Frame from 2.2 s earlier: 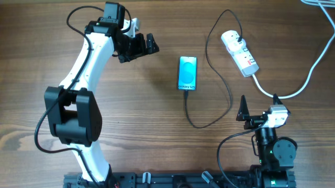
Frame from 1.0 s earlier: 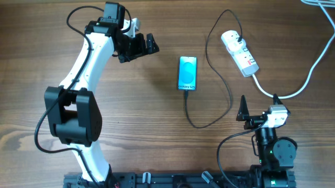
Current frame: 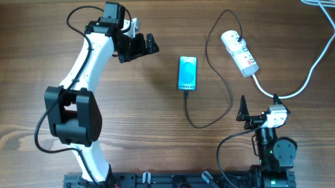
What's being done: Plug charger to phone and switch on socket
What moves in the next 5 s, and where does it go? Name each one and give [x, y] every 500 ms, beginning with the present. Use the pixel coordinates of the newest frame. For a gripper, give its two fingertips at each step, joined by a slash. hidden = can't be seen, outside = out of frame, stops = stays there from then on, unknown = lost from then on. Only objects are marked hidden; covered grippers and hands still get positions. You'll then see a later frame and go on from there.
robot's left gripper: [137, 57]/[158, 51] [137, 57]/[158, 51] [137, 57]/[158, 51] [137, 57]/[159, 52] [134, 57]/[160, 57] [112, 72]/[139, 70] [95, 95]/[121, 90] [92, 111]/[119, 106] [90, 116]/[117, 113] [93, 115]/[120, 113] [93, 103]/[120, 103]

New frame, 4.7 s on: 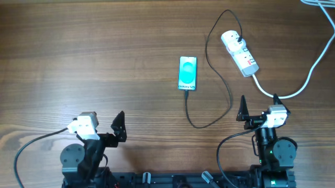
robot's left gripper: [96, 112]/[122, 112] [87, 99]/[114, 98] [79, 97]/[106, 93] [79, 96]/[106, 92] [84, 102]/[111, 97] [84, 101]/[112, 99] stops

